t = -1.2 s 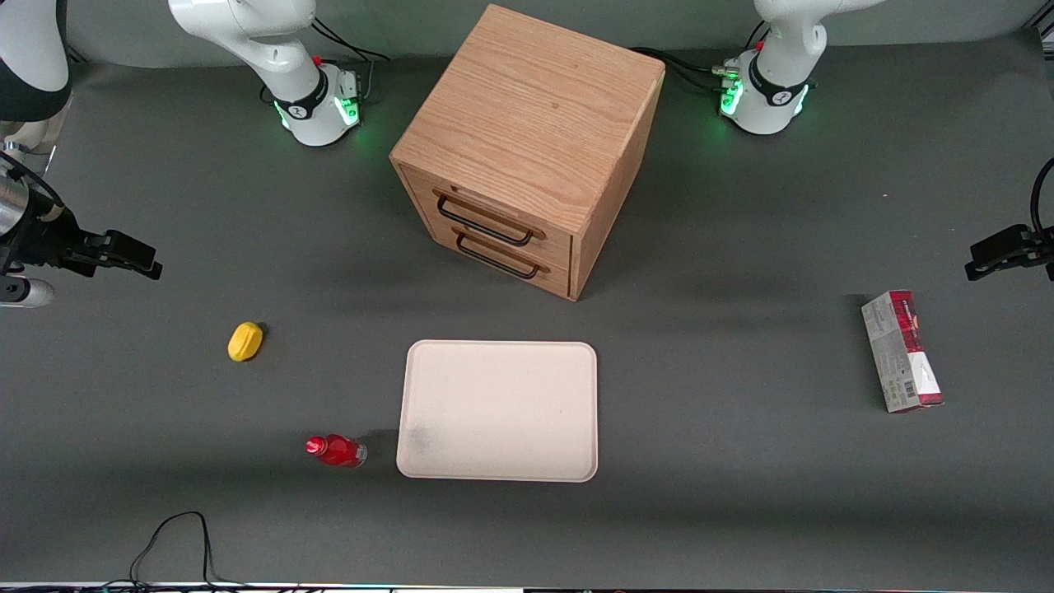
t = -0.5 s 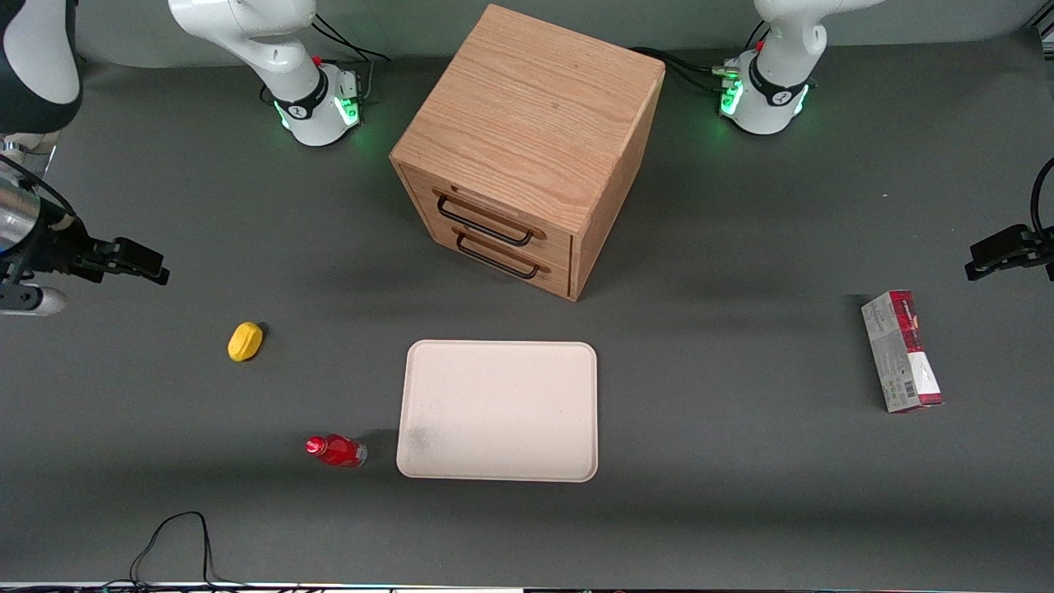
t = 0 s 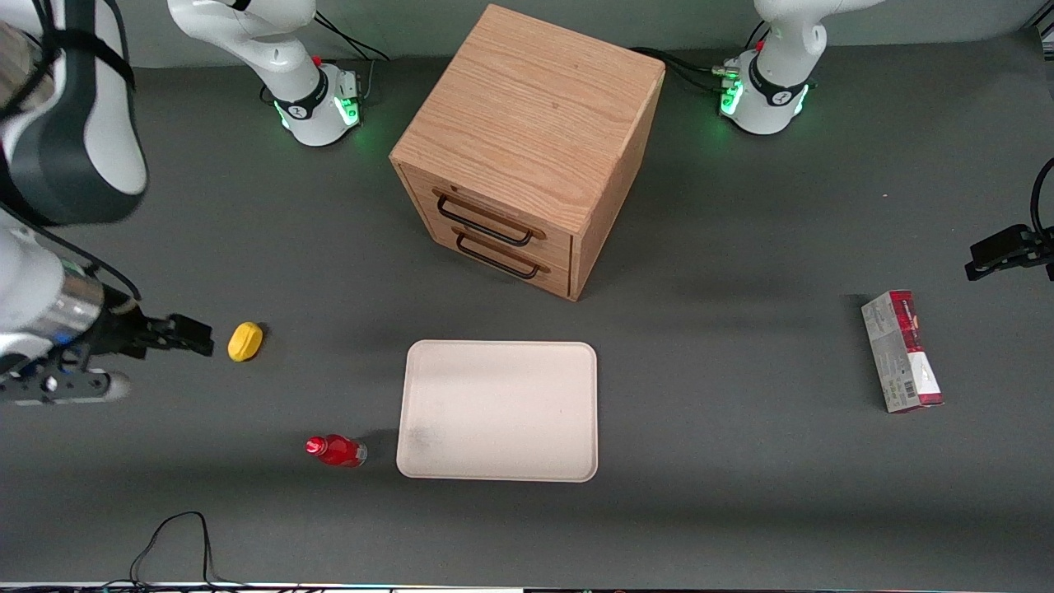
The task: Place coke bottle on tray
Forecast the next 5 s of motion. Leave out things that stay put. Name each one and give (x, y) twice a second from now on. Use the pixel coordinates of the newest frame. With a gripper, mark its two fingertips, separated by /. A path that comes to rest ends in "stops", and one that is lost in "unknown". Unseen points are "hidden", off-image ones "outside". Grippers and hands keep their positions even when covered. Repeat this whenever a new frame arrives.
red coke bottle: (336, 450) (336, 450) (336, 450) (336, 450) (335, 444) (332, 434) (330, 424) (357, 431) (393, 443) (405, 443) (403, 443)
gripper: (148, 352)/(209, 349) (249, 428)/(305, 421) (285, 452)/(336, 445) (294, 451)/(340, 445) (311, 451)/(329, 448) (294, 448)/(312, 446) (252, 413)/(272, 413) (342, 420)/(362, 421) (375, 439)/(393, 440) (386, 441)/(403, 441) (383, 441)/(418, 441)

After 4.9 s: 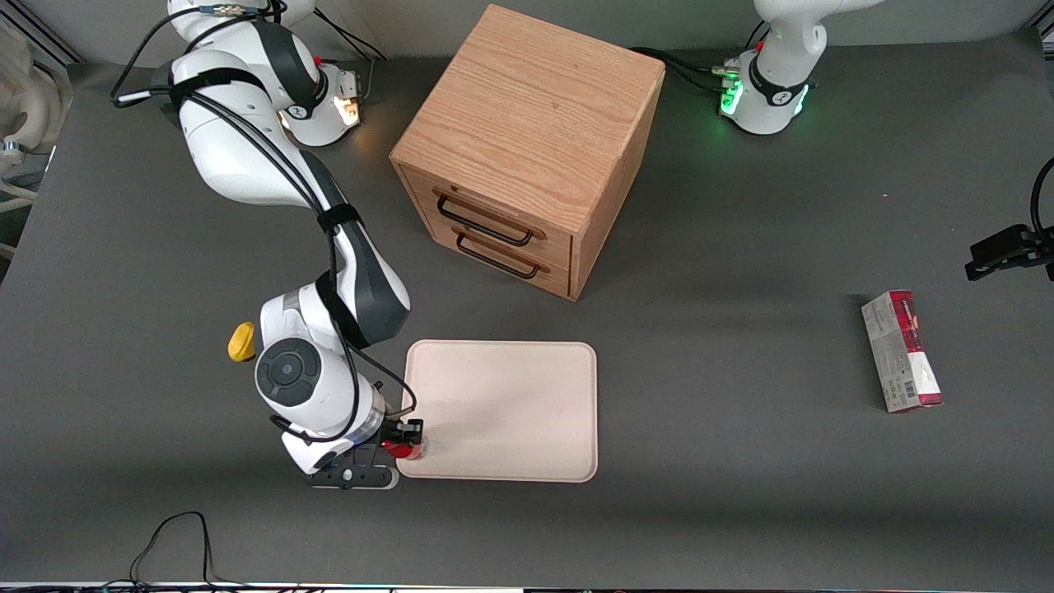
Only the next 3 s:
gripper: (384, 442)/(411, 442) (378, 447)/(430, 446) (324, 430)/(380, 427) (165, 376)/(228, 376) (112, 309)/(174, 310) (105, 265)/(164, 268) (107, 246)/(165, 248)

